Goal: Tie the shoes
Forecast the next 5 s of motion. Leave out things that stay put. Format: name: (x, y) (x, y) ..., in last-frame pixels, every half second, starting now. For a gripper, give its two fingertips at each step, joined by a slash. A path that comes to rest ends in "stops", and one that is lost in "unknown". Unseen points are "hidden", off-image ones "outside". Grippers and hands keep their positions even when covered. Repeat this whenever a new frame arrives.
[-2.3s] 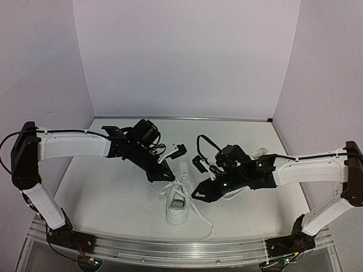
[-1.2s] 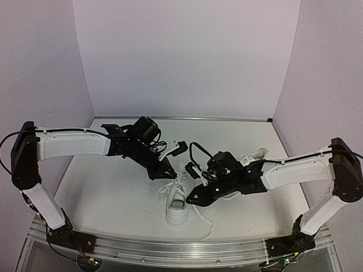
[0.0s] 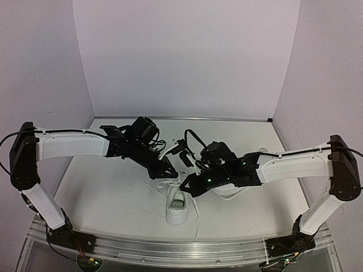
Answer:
left gripper: (176, 178)/(179, 175) (177, 181)/(179, 178) (177, 182)/(179, 179) (176, 184)/(179, 181) (175, 188)/(178, 185) (173, 176)/(175, 173) (171, 175)/(173, 172) (173, 178)/(175, 176) (176, 182)/(178, 180) (175, 181)/(176, 178) (175, 179)/(176, 176)
right gripper: (180, 189)/(179, 188) (178, 186)/(177, 184) (176, 183)/(175, 181) (175, 182)/(176, 180) (177, 182)/(178, 180) (176, 183)/(177, 180) (176, 183)/(177, 180) (176, 183)/(177, 180) (176, 183)/(177, 180) (178, 184)/(179, 181) (179, 191)/(180, 188)

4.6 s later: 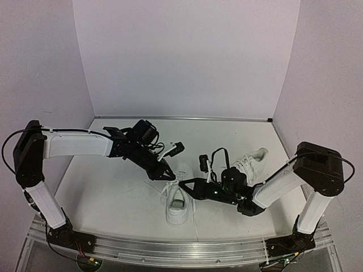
left gripper: (174, 180)/(176, 177) (175, 178)/(177, 176) (177, 177)/(179, 174) (178, 176)/(180, 174) (179, 177)/(181, 174) (179, 177)/(181, 174) (179, 177)/(181, 175) (179, 178)/(180, 175) (180, 176)/(182, 173) (181, 174)/(183, 171) (182, 174)/(184, 171)
right gripper: (178, 185)/(179, 182) (179, 193)/(180, 190) (168, 200)/(171, 198) (167, 193)/(170, 193) (171, 185)/(173, 186) (169, 183)/(172, 183) (172, 182)/(174, 182) (181, 182)/(183, 182) (180, 183)/(182, 182) (165, 190)/(170, 189) (164, 187)/(170, 184)

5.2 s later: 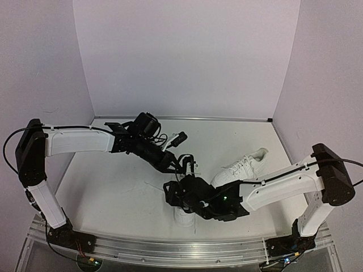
left gripper: (182, 173)/(184, 171) (182, 173)/(184, 171) (182, 173)/(184, 171) (179, 172)/(181, 170) (171, 171)/(173, 168) (166, 168)/(168, 166) (165, 174)/(167, 171) (162, 175)/(163, 172) (159, 172)/(161, 169) (160, 172)/(161, 170) (162, 175)/(163, 172)
right gripper: (163, 185)/(171, 182) (168, 186)/(173, 184) (172, 187)/(175, 185) (185, 186)/(186, 184) (201, 189)/(202, 188) (205, 193)/(206, 191) (191, 199)/(193, 197) (196, 195)/(197, 193) (204, 194)/(205, 192) (199, 195)/(201, 193) (195, 195)/(197, 193)

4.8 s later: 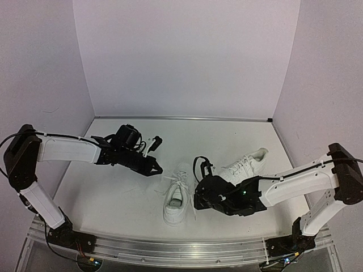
left gripper: (162, 173)/(163, 171) (164, 178)/(165, 176) (167, 179)/(168, 176) (169, 181)/(172, 178) (166, 181)/(168, 179) (164, 176)/(166, 174) (159, 180)/(163, 176) (155, 177)/(161, 172) (155, 174)/(164, 169) (154, 177)/(167, 170) (146, 174)/(157, 166)
right gripper: (194, 196)/(196, 194) (198, 193)/(200, 191) (198, 191)/(200, 190) (200, 190)/(203, 187) (204, 190)/(206, 188) (205, 190)/(207, 188) (205, 190)/(207, 188) (203, 190)/(205, 188) (197, 190)/(202, 185) (195, 182)/(197, 179) (219, 176)/(221, 172)

